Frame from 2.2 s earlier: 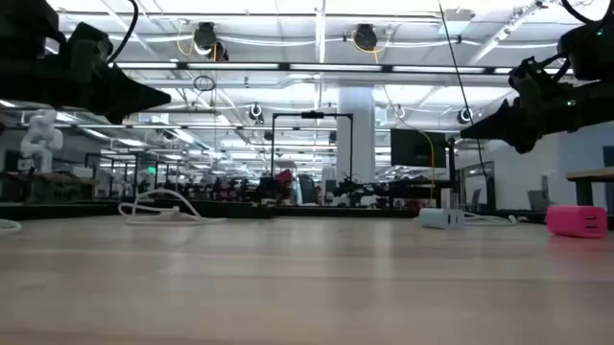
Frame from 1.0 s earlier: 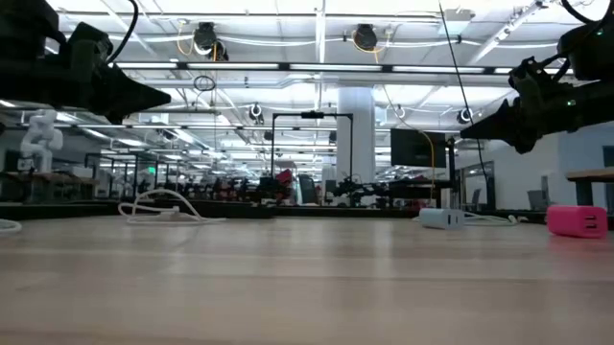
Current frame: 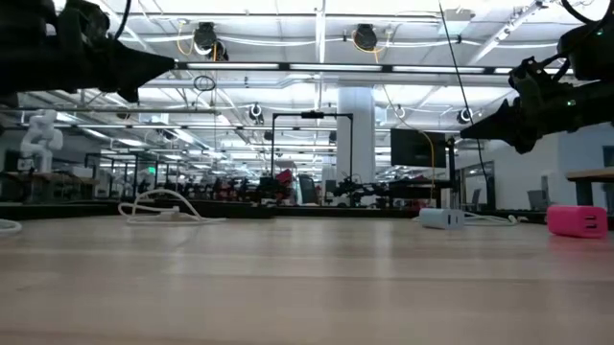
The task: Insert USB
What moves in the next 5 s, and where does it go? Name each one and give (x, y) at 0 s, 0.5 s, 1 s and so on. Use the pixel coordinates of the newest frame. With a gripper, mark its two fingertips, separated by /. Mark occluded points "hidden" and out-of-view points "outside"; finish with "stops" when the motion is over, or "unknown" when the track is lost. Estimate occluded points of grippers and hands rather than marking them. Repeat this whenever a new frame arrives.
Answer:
white USB charger: (441, 218) (441, 218) (441, 218) (441, 218) (441, 218) (441, 218) (443, 218) (422, 218) (396, 218) (386, 218) (382, 218)
robot's left gripper: (177, 69)/(177, 69) (196, 91)/(196, 91) (206, 118)/(206, 118) (208, 127)/(208, 127) (288, 140)/(288, 140) (397, 174)/(397, 174) (447, 204)/(447, 204) (423, 213)/(423, 213) (380, 171)/(380, 171) (325, 133)/(325, 133) (295, 149)/(295, 149)
robot's right gripper: (460, 137)/(460, 137) (458, 122)/(458, 122) (453, 113)/(453, 113) (453, 157)/(454, 162) (455, 169)/(456, 171) (454, 167)/(455, 169) (454, 167)/(455, 169) (454, 167)/(455, 169) (450, 152)/(450, 154) (429, 146)/(430, 150) (391, 196)/(392, 194)

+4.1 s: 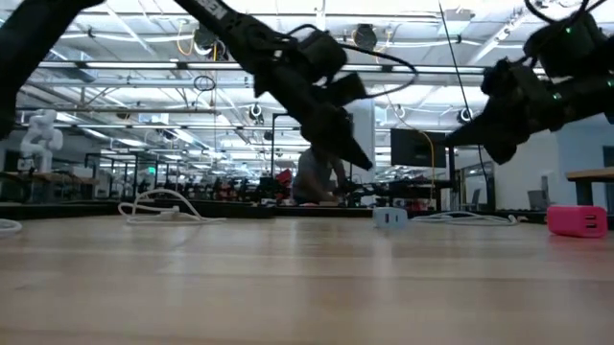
white USB charger: (390, 218) (385, 218) (381, 218) (377, 218) (349, 170) (321, 122) (316, 113) (311, 105) (309, 103) (307, 95) (303, 85)
robot's left gripper: (363, 162)/(363, 162) (312, 135)/(312, 135) (292, 154)/(292, 154) (292, 154)/(292, 154) (292, 116)/(292, 116) (301, 108)/(295, 113) (311, 82)/(303, 92) (311, 79)/(309, 82) (310, 81)/(309, 82) (302, 53)/(298, 60) (297, 74)/(290, 84)
robot's right gripper: (444, 138)/(444, 141) (415, 154)/(416, 160) (390, 209)/(388, 204) (385, 220)/(384, 217) (354, 184)/(356, 192) (329, 110)/(331, 128) (318, 88)/(319, 108) (317, 89)/(319, 110) (317, 89)/(318, 109) (316, 83)/(317, 103) (309, 71)/(309, 92)

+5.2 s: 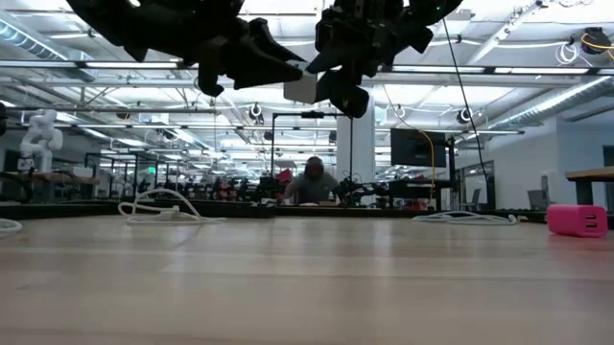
white USB charger: (301, 82) (299, 79) (297, 76) (296, 75) (296, 76) (283, 105) (267, 140) (252, 175) (250, 184) stops
robot's left gripper: (306, 66)/(300, 75) (306, 68)/(304, 72) (304, 75)/(299, 86) (306, 65)/(301, 77) (306, 63)/(303, 70) (292, 82)/(290, 84) (237, 153)/(238, 158) (256, 170)/(256, 170) (255, 175)/(256, 176) stops
robot's right gripper: (309, 70)/(309, 92) (306, 72)/(306, 93) (306, 67)/(306, 89) (304, 61)/(304, 84) (304, 62)/(303, 84) (320, 38)/(317, 65) (336, 80)/(336, 88) (333, 88)/(333, 89) stops

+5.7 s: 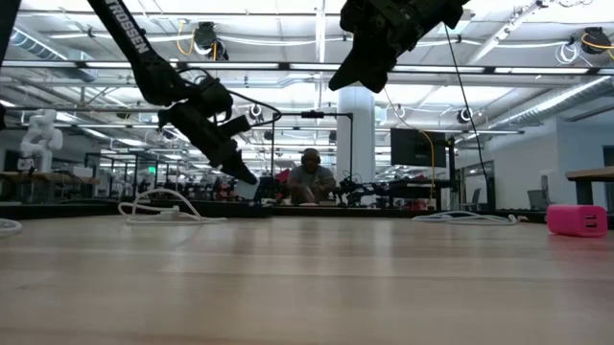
white USB charger: (247, 188) (244, 188) (261, 163) (284, 128) (296, 112) (294, 116) (300, 107) (315, 105) (323, 117) (317, 132) (297, 153)
black power strip: (218, 209) (216, 209) (219, 209) (220, 209) (220, 209) (220, 209) (220, 209) (220, 209) (226, 209) (239, 211) (257, 213)
robot's left gripper: (247, 186)/(248, 187) (242, 191)/(243, 193) (259, 176)/(259, 175) (295, 126)/(292, 124) (303, 116)/(300, 113) (302, 120)/(299, 117) (302, 124)/(301, 119) (231, 138)/(232, 144) (188, 195)/(188, 196) (222, 211)/(222, 211) (240, 210)/(240, 211)
robot's right gripper: (330, 85)/(330, 86) (330, 85)/(330, 86) (340, 93)/(340, 93) (309, 81)/(311, 88) (296, 92)/(301, 101) (294, 108)/(297, 111) (301, 96)/(304, 98) (318, 95)/(320, 97) (322, 101)/(324, 103) (319, 119)/(321, 121) (297, 148)/(300, 151)

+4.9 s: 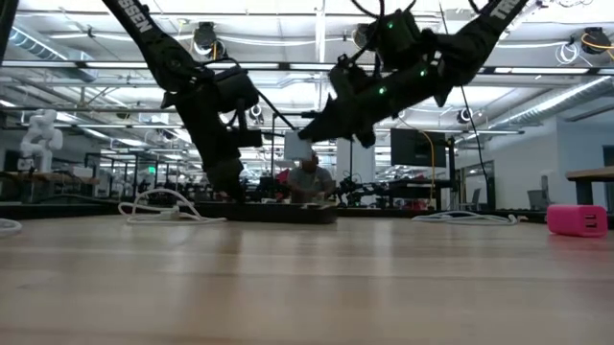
white USB charger: (298, 146) (295, 176) (299, 177) (297, 179) (294, 181) (213, 195) (81, 217) (19, 220) (19, 220) (19, 220) (18, 214)
black power strip: (256, 213) (258, 213) (259, 213) (259, 213) (259, 213) (259, 213) (259, 213) (248, 212) (235, 212) stops
looped white USB cable: (168, 209) (168, 209) (168, 209) (168, 209) (168, 209) (151, 210) (124, 211) (116, 211) stops
robot's left gripper: (240, 210)/(240, 211) (242, 210)/(242, 210) (243, 209)/(243, 209) (243, 209)/(243, 209) (243, 209)/(243, 209) (243, 209)/(243, 209) (243, 209)/(243, 209) (241, 167)/(241, 167) (176, 141)/(176, 140) (78, 168)/(61, 156) (26, 219)/outside
robot's right gripper: (299, 138)/(302, 141) (297, 167)/(301, 169) (300, 169)/(304, 171) (301, 172)/(305, 173) (296, 179)/(299, 180) (305, 180)/(306, 181) (295, 166)/(296, 167) (290, 162)/(294, 167) stops

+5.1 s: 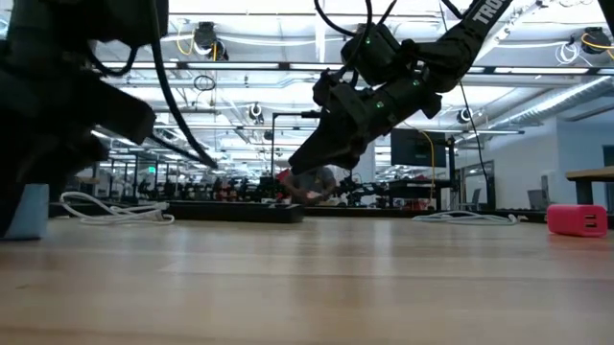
white USB charger: (17, 212) (111, 199) (304, 148) (322, 98) (323, 56) (322, 47) (320, 38) (326, 36) (340, 51) (348, 75) (343, 82)
robot's left gripper: (29, 233)/outside (189, 225)/(184, 228) (322, 149)/(326, 142) (340, 83)/(342, 69) (331, 58)/(332, 43) (331, 38)/(332, 24) (331, 37)/(332, 23) (335, 40)/(335, 21) (336, 70)/(340, 53) (324, 64)/(331, 75) (328, 54)/(331, 74)
robot's right gripper: (289, 163)/(293, 171) (324, 126)/(324, 136) (358, 121)/(360, 126) (365, 112)/(372, 107) (343, 59)/(355, 52) (320, 38)/(338, 39) (312, 44)/(330, 44) (321, 40)/(335, 37) (344, 57)/(357, 56) (344, 78)/(355, 86) (336, 74)/(346, 86)

